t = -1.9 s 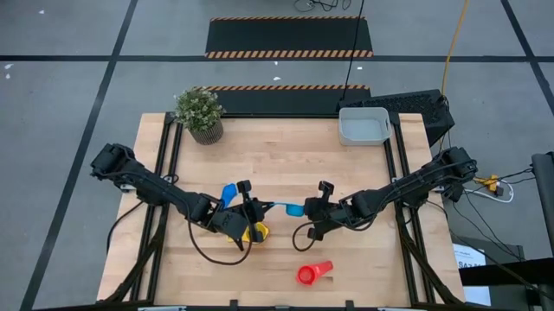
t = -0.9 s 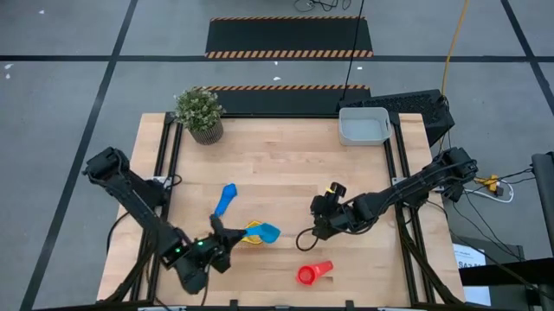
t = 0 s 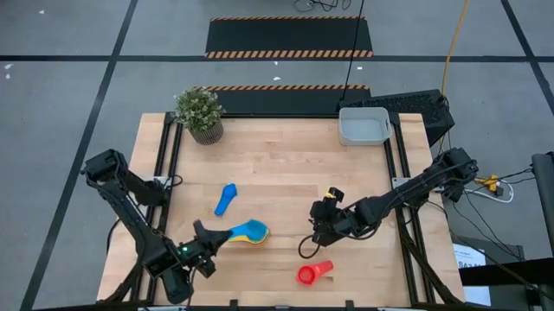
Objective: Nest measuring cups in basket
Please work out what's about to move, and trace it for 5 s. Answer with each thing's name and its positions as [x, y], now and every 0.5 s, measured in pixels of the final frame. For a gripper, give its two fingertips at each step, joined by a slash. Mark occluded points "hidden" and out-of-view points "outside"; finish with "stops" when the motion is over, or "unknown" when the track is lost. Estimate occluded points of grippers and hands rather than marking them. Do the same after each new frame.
turquoise measuring cup: [251, 231] [244, 219] [245, 239] [246, 235] [247, 233] [247, 234] [247, 235] [248, 234] [248, 233] [247, 232] [250, 229]
robot's left gripper: [233, 233]/[233, 233] [225, 223]/[225, 223] [225, 233]/[225, 233] [225, 228]/[225, 228] [227, 227]/[227, 228] [227, 227]/[227, 228] [227, 230]/[227, 230] [228, 229]/[228, 229] [228, 230]/[228, 231] [229, 229]/[229, 229] [232, 225]/[232, 226]

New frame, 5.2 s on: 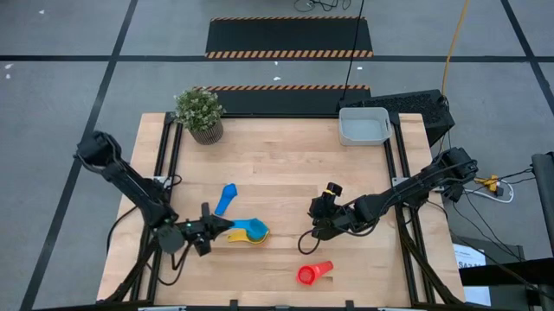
robot's left gripper: [235, 225]/[235, 226] [235, 226]/[235, 228] [235, 222]/[235, 231] [235, 227]/[234, 239] [231, 222]/[230, 234] [235, 225]/[234, 237] [245, 236]/[246, 249] [241, 233]/[244, 247] [237, 221]/[243, 242] [236, 227]/[240, 245] [236, 231]/[239, 242]
robot's right gripper: [307, 212]/[311, 201] [307, 212]/[311, 200] [307, 212]/[311, 201] [307, 212]/[311, 201] [307, 212]/[311, 201] [307, 212]/[311, 201] [307, 218]/[311, 206] [308, 225]/[311, 213] [309, 231]/[312, 219] stops

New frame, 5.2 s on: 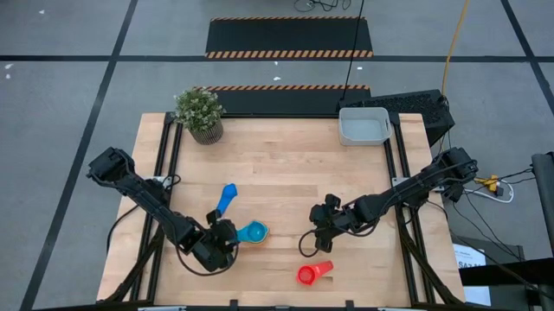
red measuring cup: [313, 273] [313, 273] [313, 273] [313, 273] [313, 273] [313, 273] [313, 273] [313, 273] [312, 272] [310, 271] [302, 261]
robot's left gripper: [236, 231]/[239, 242] [234, 227]/[239, 243] [233, 232]/[237, 248] [227, 223]/[230, 242] [230, 210]/[234, 230] [242, 211]/[245, 232] [249, 217]/[253, 239] [255, 222]/[259, 243] [255, 231]/[258, 253] stops
robot's right gripper: [309, 231]/[312, 219] [309, 231]/[312, 219] [304, 236]/[307, 224] [305, 263]/[303, 248] [329, 287]/[324, 271] [342, 289]/[338, 274] [339, 297]/[336, 281] [330, 293]/[329, 278] [321, 273]/[321, 260] [316, 267]/[316, 257] [314, 257]/[314, 257]

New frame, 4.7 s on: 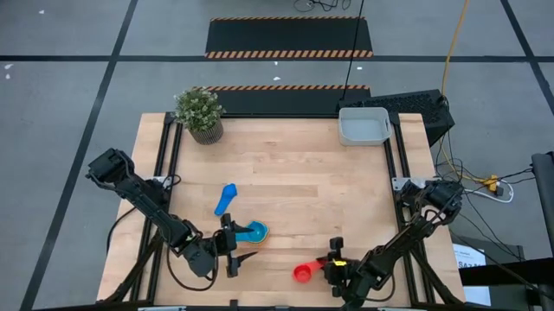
red measuring cup: [308, 270] [297, 255] [299, 229] [312, 204] [314, 192] [311, 195] [312, 199] [311, 201] [296, 188] [284, 179] [280, 184]
robot's left gripper: [254, 231]/[258, 252] [255, 230]/[257, 251] [255, 223]/[258, 244] [269, 203]/[274, 224] [282, 194]/[286, 218] [303, 191]/[305, 214] [310, 194]/[312, 211] [312, 200]/[312, 201] [292, 183]/[292, 183] [278, 173]/[278, 174] [274, 178]/[274, 179]
robot's right gripper: [316, 264]/[316, 259] [309, 250]/[309, 249] [303, 222]/[303, 222] [309, 195]/[309, 195] [306, 189]/[306, 189] [303, 195]/[303, 195] [304, 198]/[304, 198] [303, 201]/[302, 200] [306, 192]/[307, 183] [300, 185]/[303, 175] [294, 187]/[295, 180]

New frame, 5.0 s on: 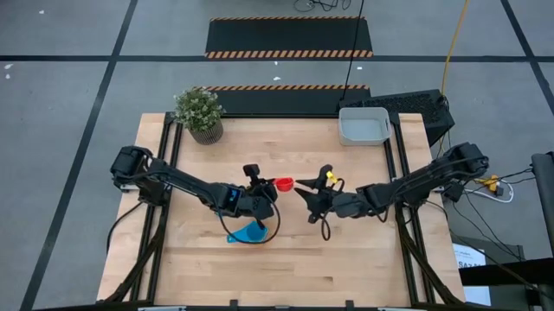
red measuring cup: [280, 184] [280, 183] [280, 183] [279, 185] [279, 186] [281, 184] [287, 181] [296, 176] [308, 170] stops
robot's left gripper: [274, 178]/[274, 179] [274, 178]/[274, 178] [274, 178]/[274, 178] [274, 180]/[274, 180] [274, 179]/[274, 180] [274, 180]/[274, 180] [274, 174]/[279, 185] [272, 176]/[278, 190] [264, 173]/[270, 185] [253, 167]/[260, 179] [258, 165]/[266, 177]
robot's right gripper: [294, 187]/[295, 180] [289, 186]/[291, 179] [290, 183]/[291, 179] [289, 187]/[289, 186] [289, 188]/[290, 184] [290, 185]/[290, 185] [297, 181]/[297, 181] [308, 176]/[308, 176] [322, 170]/[322, 170] stops

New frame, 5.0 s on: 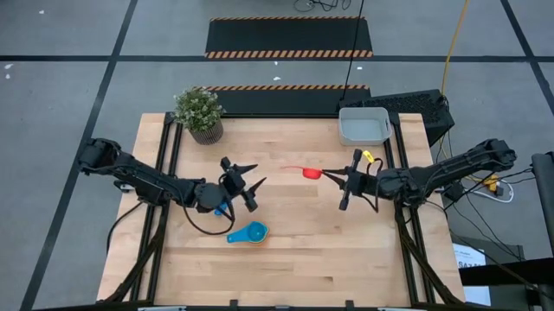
robot's left gripper: [258, 165]/[266, 177] [265, 161]/[272, 176] [263, 156]/[271, 171] [260, 154]/[268, 169] [265, 156]/[272, 171] [268, 158]/[274, 174] [269, 155]/[274, 170] [270, 156]/[273, 163] [280, 151]/[285, 167] [283, 154]/[286, 163] [282, 157]/[285, 167]

